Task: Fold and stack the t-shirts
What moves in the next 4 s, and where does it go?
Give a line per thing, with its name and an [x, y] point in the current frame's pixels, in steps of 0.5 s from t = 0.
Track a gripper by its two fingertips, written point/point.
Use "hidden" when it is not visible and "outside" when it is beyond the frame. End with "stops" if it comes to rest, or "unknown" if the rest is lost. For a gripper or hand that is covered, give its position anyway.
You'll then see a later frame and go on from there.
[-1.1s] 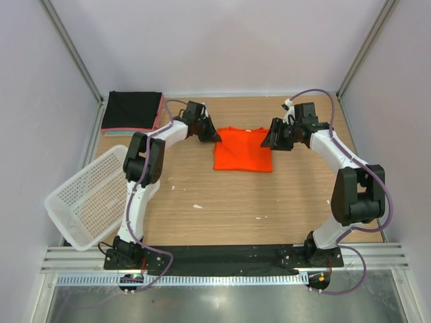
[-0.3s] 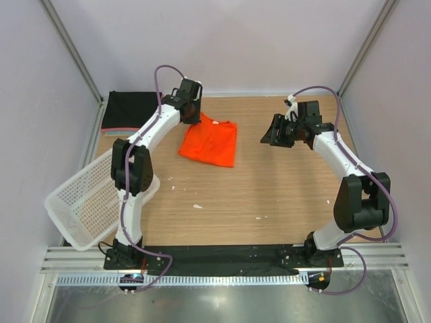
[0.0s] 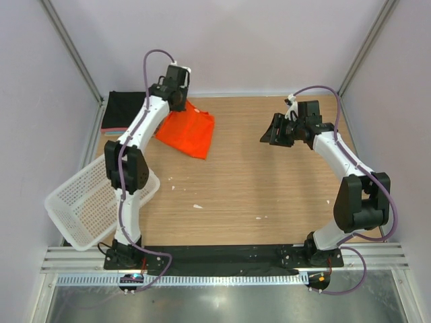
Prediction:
folded orange t-shirt: [187, 131] [157, 114] [147, 106] [143, 103] [133, 100] [131, 103] [130, 108] stops
robot's left gripper: [177, 108]/[177, 108] [155, 89]/[155, 89] [135, 82]/[135, 82] [132, 81]/[132, 81] [115, 79]/[115, 79] [104, 87]/[120, 89] [146, 90]/[163, 91] [188, 144]/[208, 147] [181, 149]/[201, 150]
robot's right gripper: [261, 140]/[270, 142] [260, 138]/[269, 140] [259, 138]/[267, 141] [257, 135]/[265, 138] [256, 135]/[264, 138] [254, 139]/[262, 142] [249, 136]/[265, 142] [261, 139]/[280, 144] [265, 148]/[283, 155]

